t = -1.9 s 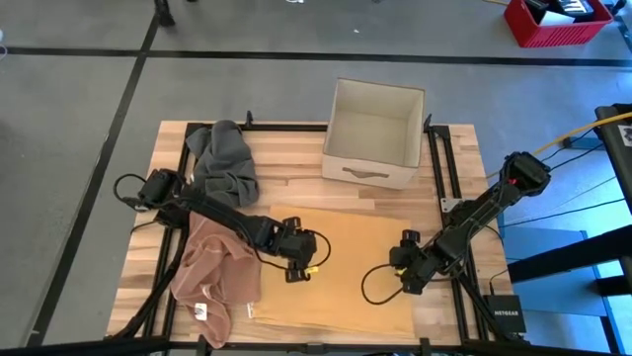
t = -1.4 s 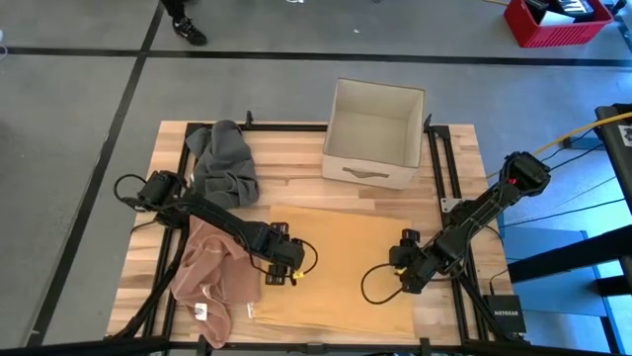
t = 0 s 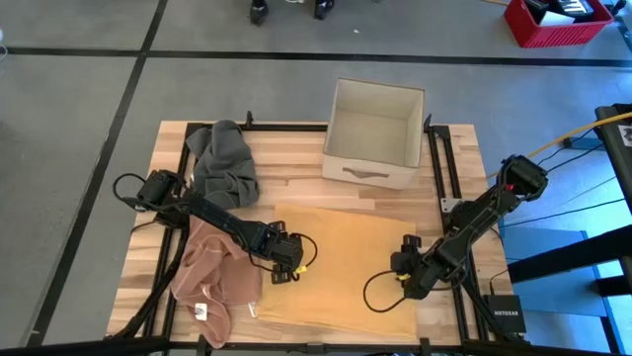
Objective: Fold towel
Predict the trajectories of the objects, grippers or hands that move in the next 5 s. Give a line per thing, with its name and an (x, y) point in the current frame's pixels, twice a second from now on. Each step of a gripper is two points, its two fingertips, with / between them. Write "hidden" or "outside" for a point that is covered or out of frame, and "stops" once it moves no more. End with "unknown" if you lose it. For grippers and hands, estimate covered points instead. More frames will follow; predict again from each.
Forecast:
robot's left gripper: (288, 247)/(289, 262) (298, 251)/(299, 267) (286, 298)/(284, 316) (280, 302)/(280, 319) (276, 294)/(276, 310) (295, 251)/(295, 267) (292, 249)/(292, 264) (287, 250)/(288, 265) stops
robot's right gripper: (399, 278)/(399, 259) (405, 267)/(407, 248) (395, 291)/(395, 271) (408, 324)/(407, 304) (411, 310)/(411, 289) (407, 272)/(407, 252) (409, 266)/(410, 248) (407, 268)/(406, 250) (404, 262)/(403, 247) (407, 264)/(407, 248) (388, 257)/(387, 240)

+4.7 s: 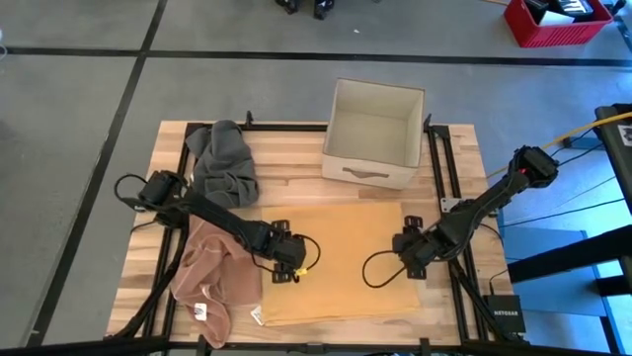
yellow towel: (337, 263) (336, 263) (336, 262) (336, 260) (336, 258) (337, 252) (338, 245) (338, 242) (335, 252) (331, 263) (328, 272)
robot's left gripper: (291, 247)/(292, 262) (287, 247)/(288, 262) (288, 247)/(289, 262) (287, 250)/(288, 259) (287, 250)/(287, 250) (289, 244)/(289, 245) (284, 247)/(284, 247) (285, 217)/(285, 217) (284, 244)/(284, 244) (278, 286)/(278, 287) (264, 312)/(263, 323)
robot's right gripper: (400, 260)/(400, 242) (387, 258)/(386, 241) (390, 255)/(389, 239) (392, 250)/(392, 244) (392, 246)/(392, 245) (390, 239)/(390, 239) (400, 244)/(400, 244) (403, 220)/(403, 219) (395, 237)/(395, 237) (396, 288)/(396, 286) (418, 310)/(416, 296)

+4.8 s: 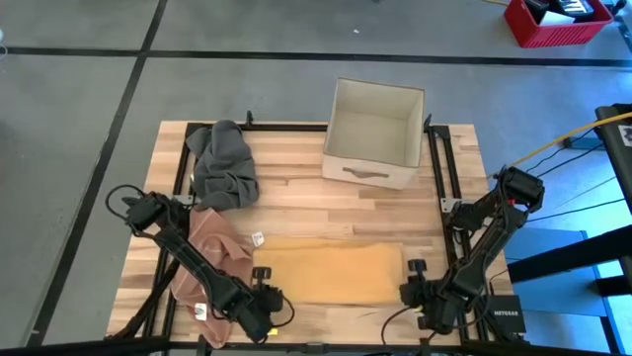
robot's left gripper: (275, 298)/(275, 305) (283, 272)/(283, 282) (272, 251)/(273, 260) (268, 250)/(270, 259) (267, 250)/(268, 258) (267, 257)/(267, 258) (268, 254)/(268, 254) (268, 238)/(268, 238) (268, 240)/(268, 240) (267, 237)/(267, 237) (265, 226)/(268, 236)
robot's right gripper: (405, 302)/(404, 292) (396, 284)/(395, 271) (394, 254)/(395, 242) (384, 255)/(385, 241) (382, 255)/(383, 241) (384, 256)/(384, 249) (387, 252)/(387, 251) (391, 240)/(391, 240) (391, 238)/(391, 237) (397, 240)/(399, 228) (389, 243)/(392, 228)

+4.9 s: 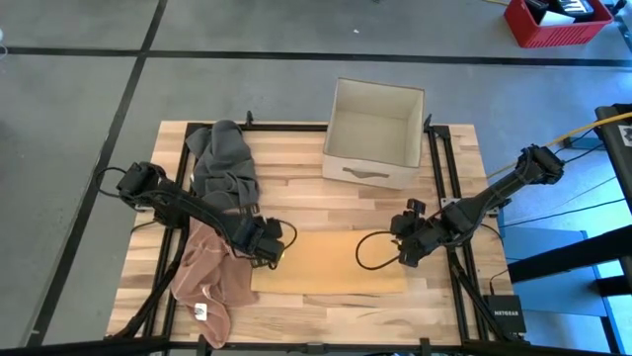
yellow towel: (328, 263) (327, 263) (324, 264) (322, 265) (322, 265) (322, 264) (321, 262) (320, 261) (318, 261) stops
robot's left gripper: (262, 226)/(264, 236) (279, 263)/(279, 274) (264, 264)/(265, 275) (321, 242)/(322, 253) (327, 253)/(326, 263) (335, 249)/(335, 260) (336, 247)/(336, 258) (355, 252)/(355, 263) (360, 245)/(360, 255) (355, 246)/(355, 257) (334, 256)/(335, 267)
robot's right gripper: (392, 242)/(395, 227) (382, 272)/(381, 257) (396, 282)/(396, 267) (398, 273)/(403, 261) (396, 268)/(403, 260) (391, 268)/(398, 263) (379, 259)/(384, 254) (380, 257)/(382, 256) (373, 260)/(374, 259) (363, 248)/(364, 247) (361, 249)/(362, 248)

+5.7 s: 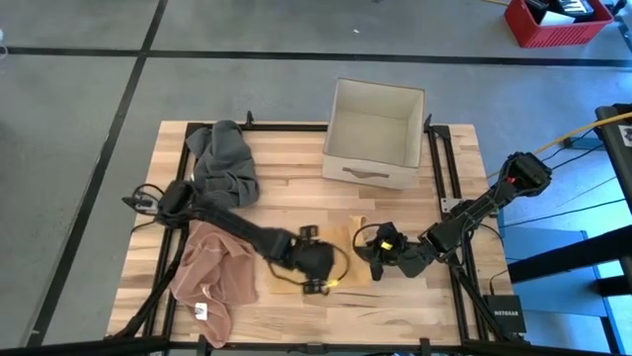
robot's left gripper: (323, 255)/(324, 266) (314, 255)/(315, 266) (324, 259)/(325, 269) (288, 265)/(289, 276) (298, 265)/(300, 275) (297, 264)/(299, 275) (287, 266)/(288, 278) (305, 255)/(307, 266) (293, 227)/(296, 237) (298, 245)/(300, 257) (297, 253)/(297, 264)
robot's right gripper: (354, 248)/(355, 247) (348, 250)/(349, 248) (328, 247)/(329, 246) (329, 249)/(330, 248) (310, 256)/(311, 255) (307, 260)/(309, 257) (305, 263)/(308, 255) (330, 278)/(330, 266) stops

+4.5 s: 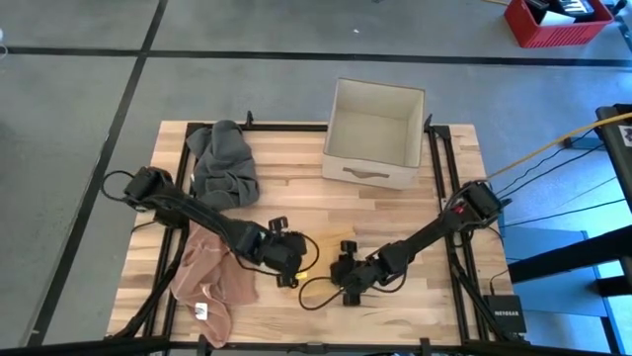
yellow towel: (319, 262) (319, 262) (319, 262) (319, 262) (316, 257) (311, 250) (306, 243) (303, 240) (302, 240) stops
robot's left gripper: (298, 245)/(300, 257) (297, 253)/(297, 264) (299, 259)/(299, 269) (297, 259)/(297, 262) (295, 247)/(295, 248) (290, 229)/(290, 229) (283, 221)/(283, 221) (282, 223)/(283, 226) (284, 237)/(285, 247) (273, 255)/(275, 264) (286, 238)/(289, 248)
robot's right gripper: (331, 280)/(331, 269) (331, 280)/(330, 268) (330, 279)/(330, 268) (330, 279)/(330, 268) (330, 278)/(330, 266) (329, 276)/(330, 264) (332, 271)/(332, 259) (332, 269)/(333, 257) (323, 253)/(324, 242) (332, 249)/(333, 238) (316, 260)/(317, 248)

